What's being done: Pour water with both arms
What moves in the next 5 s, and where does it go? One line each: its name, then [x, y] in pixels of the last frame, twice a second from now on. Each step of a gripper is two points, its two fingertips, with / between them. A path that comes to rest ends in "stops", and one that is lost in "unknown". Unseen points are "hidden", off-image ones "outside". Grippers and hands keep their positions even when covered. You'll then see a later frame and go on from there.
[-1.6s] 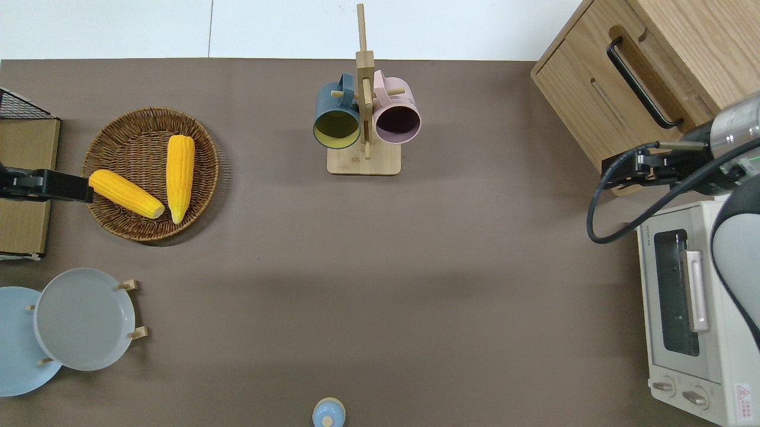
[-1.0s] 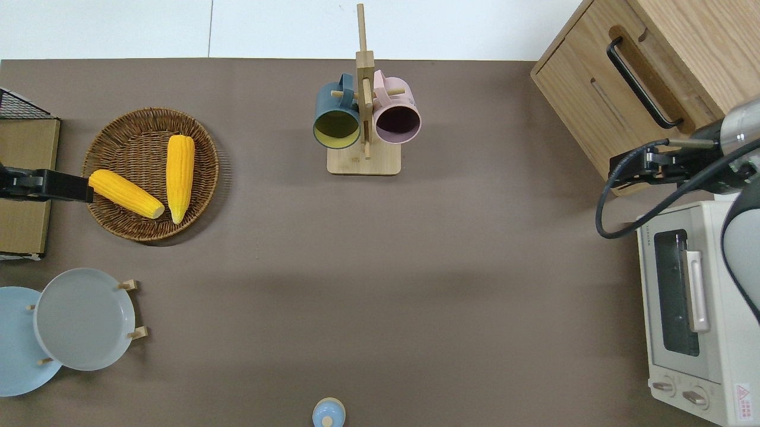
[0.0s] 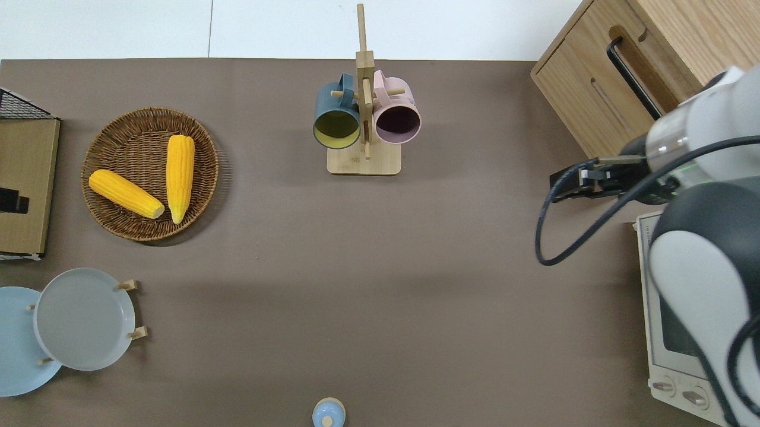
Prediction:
pink mug: [397, 110] [397, 110] [397, 110] [397, 110] [397, 109] [398, 104] [399, 100] [407, 98] [430, 97] [460, 102] [490, 107]
right gripper: [555, 192]/[552, 177] [478, 182]/[473, 169] [410, 169]/[404, 158] [404, 141]/[395, 129] [405, 136]/[395, 124] [408, 129]/[398, 119] [405, 128]/[399, 120] [412, 126]/[406, 118] [434, 124]/[428, 116] [465, 127]/[459, 118] [496, 129]/[490, 121]

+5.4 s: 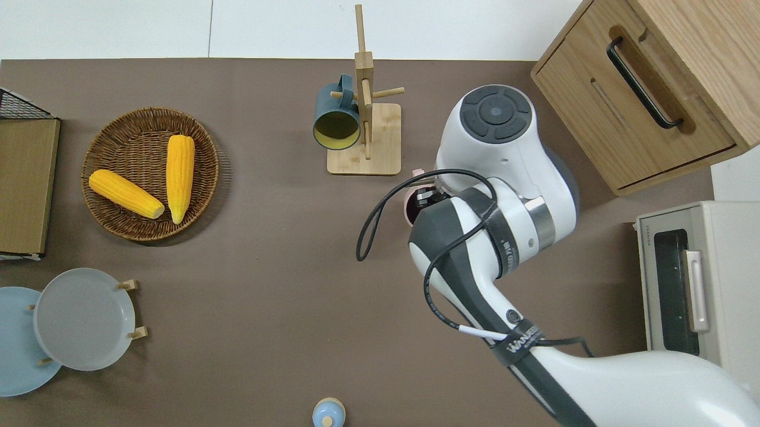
pink mug: [425, 203] [397, 220] [287, 263] [285, 259] [283, 255] stops
white bottle with steel end: hidden hidden [9, 199] [43, 222] [76, 245] [109, 266] [136, 278] [177, 290] [232, 299] [250, 300] [254, 299]
left gripper: outside outside outside outside outside [118, 295]/[139, 268] [144, 307]/[165, 280] [183, 320]/[205, 294] [232, 323]/[259, 308] [245, 320]/[276, 310] [246, 314]/[279, 306]
right gripper: [435, 206]/[425, 202] [406, 220]/[397, 215] [304, 263]/[293, 260] [309, 250]/[299, 240] [314, 237]/[305, 221] [325, 222]/[318, 201] [425, 197]/[421, 176] [557, 191]/[555, 173] [599, 195]/[598, 178] [610, 196]/[609, 179] [609, 196]/[608, 179]

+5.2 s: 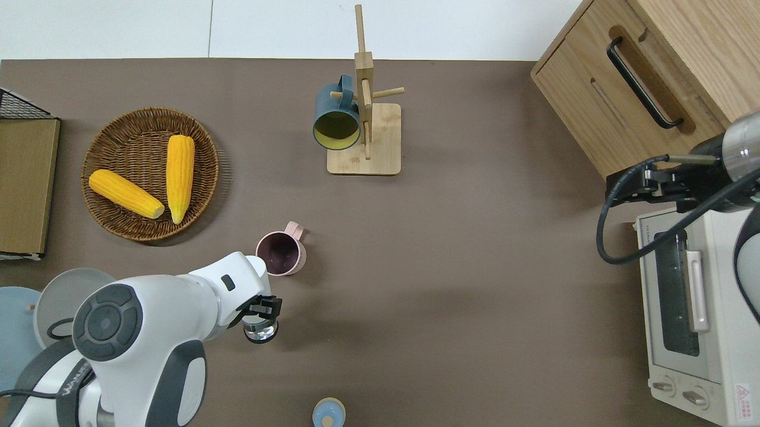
white bottle with steel end: [255, 299] [257, 303] [259, 307] [258, 314] [258, 314] [257, 316] [256, 316] [255, 316] [258, 312] [261, 306] [250, 303]

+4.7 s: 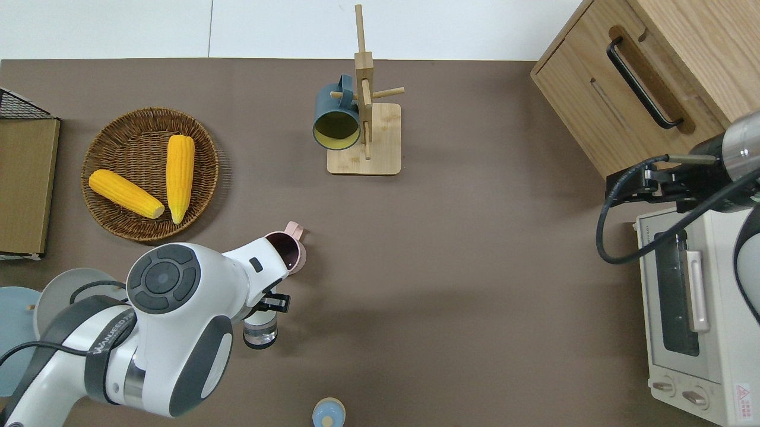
white bottle with steel end: [260, 305] [242, 300] [185, 261] [92, 214] [12, 173] hidden hidden hidden hidden hidden hidden
left gripper: [246, 302]/[287, 302] [231, 303]/[270, 301] [176, 273]/[211, 261] outside outside outside outside outside outside outside outside

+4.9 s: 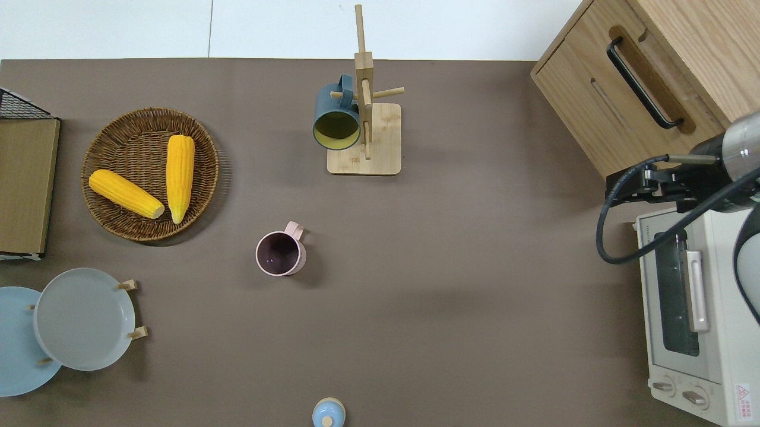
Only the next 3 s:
left gripper: outside outside outside outside outside [38, 226]/[40, 216] [74, 234]/[76, 223]

